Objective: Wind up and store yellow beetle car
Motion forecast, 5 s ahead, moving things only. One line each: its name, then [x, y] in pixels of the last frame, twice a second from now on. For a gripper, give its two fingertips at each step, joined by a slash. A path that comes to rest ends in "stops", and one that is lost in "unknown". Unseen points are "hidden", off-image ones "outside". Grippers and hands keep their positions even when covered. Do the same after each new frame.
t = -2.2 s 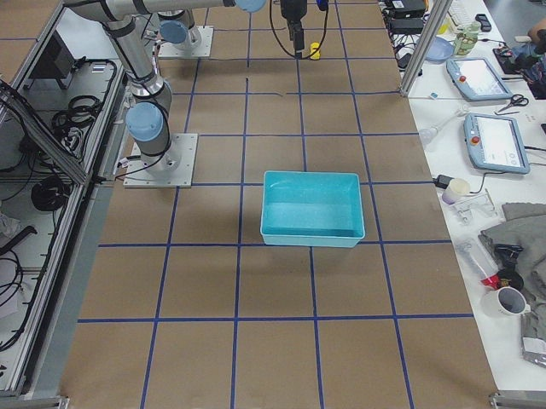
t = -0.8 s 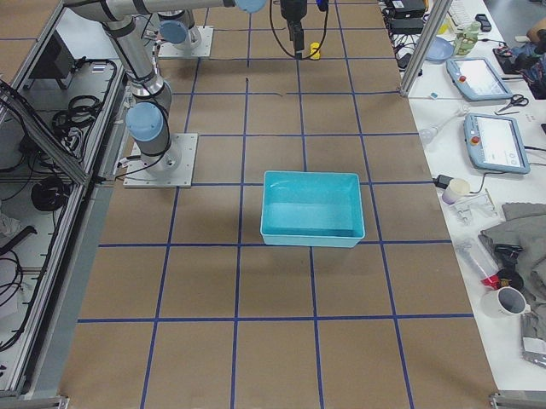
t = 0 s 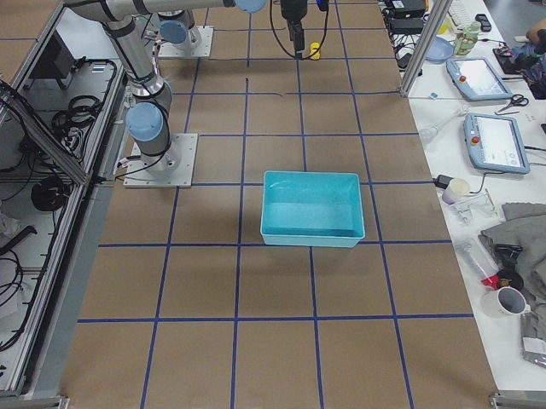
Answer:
robot's left gripper: outside outside outside outside outside outside outside outside outside outside outside/[301, 6]

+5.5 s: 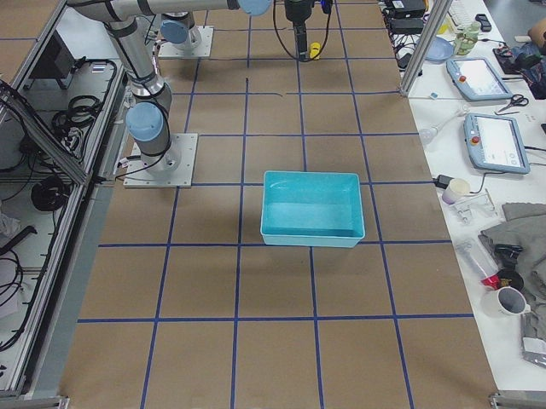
yellow beetle toy car: [315, 51] [315, 51] [315, 51] [315, 51] [315, 51] [314, 51] [314, 51] [314, 49] [313, 42] [312, 35] [312, 41]
robot's left gripper: [315, 14]/[305, 23] [321, 28]/[306, 34] [325, 39]/[308, 42] [324, 41]/[308, 43] [326, 46]/[309, 47] [322, 52]/[305, 51] [321, 53]/[305, 52] [319, 53]/[309, 52] [317, 47]/[309, 47] [317, 41]/[309, 41] [315, 35]/[307, 35]

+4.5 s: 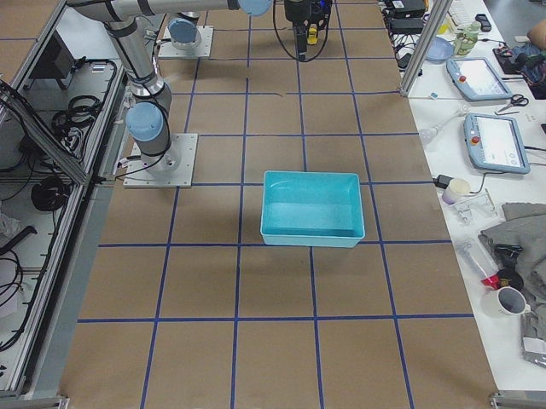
yellow beetle toy car: [312, 35] [312, 42] [312, 49] [312, 56] [320, 100] [327, 145] [331, 168] stops
robot's left gripper: [317, 40]/[309, 40] [315, 35]/[307, 35] [319, 30]/[303, 31] [321, 29]/[304, 30] [321, 26]/[304, 28] [318, 9]/[302, 13] outside/[298, 1] outside outside outside outside
robot's right gripper: [299, 44]/[302, 61] [299, 44]/[302, 61] [299, 45]/[302, 61] [299, 45]/[302, 62] [299, 46]/[301, 62] [300, 49]/[302, 66] [305, 58]/[312, 74] [312, 94]/[331, 106] [321, 136]/[345, 141] [325, 160]/[348, 161] [321, 166]/[343, 167]

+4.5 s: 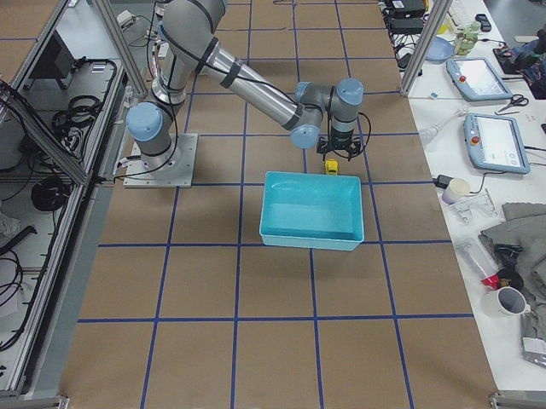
yellow beetle toy car: [331, 168] [331, 168] [332, 168] [329, 163] [326, 157] [319, 186] [315, 208] [314, 214] stops
robot's right gripper: [325, 161]/[348, 161] [321, 166]/[342, 167] [326, 168]/[337, 168] [331, 157]/[342, 156] [323, 150]/[335, 150] [308, 183]/[321, 183] [309, 207]/[321, 207] [304, 209]/[318, 209] [306, 187]/[333, 187] [302, 125]/[330, 131] [301, 70]/[324, 81]

